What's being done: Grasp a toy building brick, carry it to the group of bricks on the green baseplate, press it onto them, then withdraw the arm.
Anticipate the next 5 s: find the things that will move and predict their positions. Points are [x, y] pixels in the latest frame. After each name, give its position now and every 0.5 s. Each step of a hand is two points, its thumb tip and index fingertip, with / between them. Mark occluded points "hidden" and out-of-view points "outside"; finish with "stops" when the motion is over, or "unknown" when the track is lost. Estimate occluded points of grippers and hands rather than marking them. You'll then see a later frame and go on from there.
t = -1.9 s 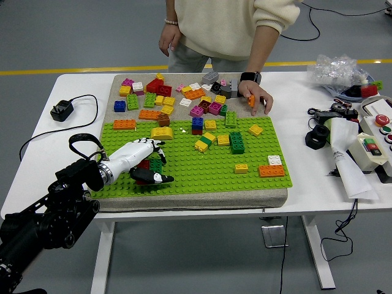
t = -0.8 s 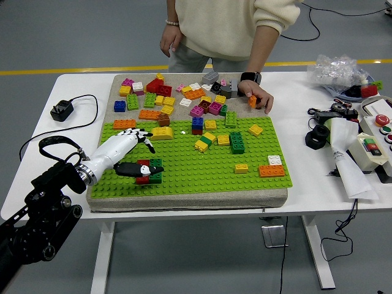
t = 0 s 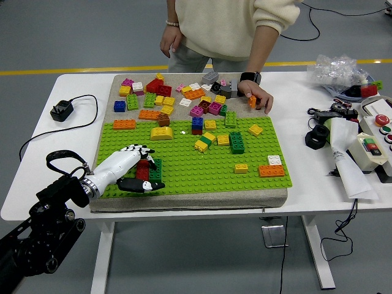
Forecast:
yellow rounded toy brick: [162, 134] [162, 134] [162, 134] [162, 134] [162, 134] [146, 139] [131, 145] stops
flat orange toy brick: [252, 102] [253, 102] [253, 102] [252, 102] [252, 102] [252, 102] [252, 102] [252, 102] [260, 82] hidden hidden
white and black robot hand: [164, 185]/[155, 168] [165, 186]/[157, 170] [168, 175]/[159, 159] [162, 146]/[153, 132] [147, 128]/[138, 112] [131, 127]/[120, 107] [120, 129]/[107, 108] [121, 138]/[110, 118] [137, 153]/[132, 127] [133, 156]/[129, 129] [131, 155]/[128, 135]
human hand on the left: [173, 52]/[170, 58] [174, 52]/[170, 58] [173, 52]/[170, 58] [171, 51]/[167, 57] [162, 95]/[159, 106] [141, 131]/[139, 145] [126, 138]/[123, 154] [145, 51]/[141, 55] [145, 32]/[143, 35] [191, 7]/[184, 14] [198, 2]/[190, 9]
human hand on the right: [249, 96]/[257, 108] [250, 97]/[258, 109] [250, 97]/[259, 110] [249, 97]/[259, 111] [249, 97]/[260, 111] [248, 97]/[261, 111] [248, 97]/[261, 111] [249, 98]/[258, 107] [260, 77]/[268, 81] [217, 14]/[223, 17] [208, 1]/[213, 5]

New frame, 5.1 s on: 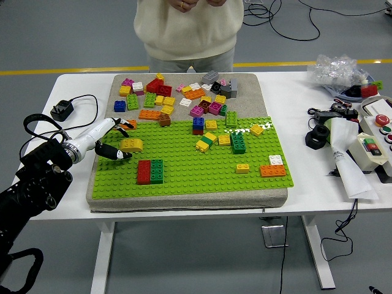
yellow rounded toy brick: [131, 145] [132, 146] [132, 146] [132, 147] [132, 148] [131, 146] [133, 146] [133, 144] [135, 138] [136, 136] [141, 140]
white and black robot hand: [131, 155]/[128, 136] [134, 153]/[130, 138] [132, 154]/[129, 139] [130, 155]/[127, 140] [130, 157]/[126, 141] [130, 151]/[128, 139] [132, 151]/[130, 139] [133, 149]/[131, 137] [135, 143]/[134, 131] [136, 142]/[135, 130] [140, 145]/[139, 134]
human hand on the left: [197, 2]/[189, 9] [205, 1]/[198, 7] [207, 1]/[200, 8] outside outside outside outside outside [207, 1]/[202, 5] stops
human hand on the right: [208, 1]/[213, 5] [216, 1]/[222, 5] [216, 1]/[223, 6] [217, 1]/[224, 4] outside outside outside outside [217, 1]/[224, 4] stops

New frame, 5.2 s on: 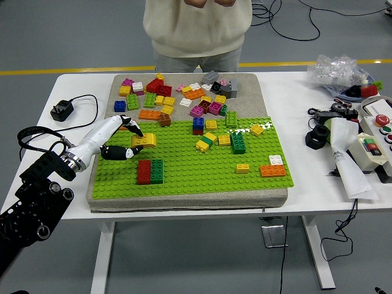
yellow rounded toy brick: [143, 141] [149, 153] [153, 164] [152, 166] stops
white and black robot hand: [142, 147]/[141, 135] [148, 159]/[148, 147] [151, 170]/[151, 158] [151, 172]/[151, 161] [150, 172]/[151, 160] [149, 171]/[149, 159] [148, 171]/[148, 160] [148, 172]/[148, 161] stops

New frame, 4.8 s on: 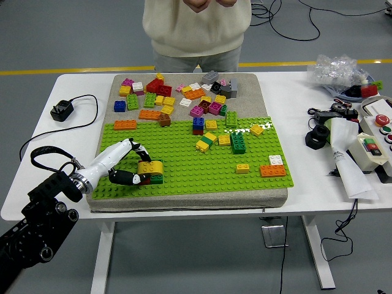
white and black robot hand: [149, 175]/[150, 161] [150, 173]/[151, 159] [150, 173]/[150, 158] [150, 173]/[149, 158] [149, 174]/[148, 157] [150, 175]/[149, 153] [152, 170]/[150, 144] [159, 177]/[151, 156] [161, 180]/[153, 162] [159, 182]/[151, 165] [158, 183]/[151, 166]

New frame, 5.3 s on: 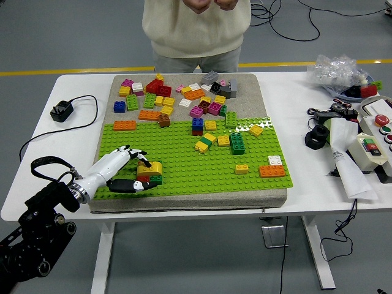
flat orange toy brick: hidden [204, 2] [243, 94] [244, 98] stops
white and black robot hand: [157, 184]/[150, 166] [159, 159]/[151, 143] [126, 104]/[119, 87] [99, 81]/[93, 67] [81, 67]/[73, 49] [70, 61]/[60, 43] [70, 59]/[59, 40] [67, 56]/[57, 39] [68, 55]/[58, 37] [70, 54]/[61, 37] [71, 53]/[61, 37]
human hand on the left: [211, 2]/[202, 12] [192, 7]/[190, 15] [129, 27]/[123, 33] outside outside outside outside outside outside outside outside
human hand on the right: [216, 2]/[223, 9] [207, 9]/[216, 15] [233, 81]/[248, 92] [48, 36]/[52, 47] outside outside outside outside outside outside outside

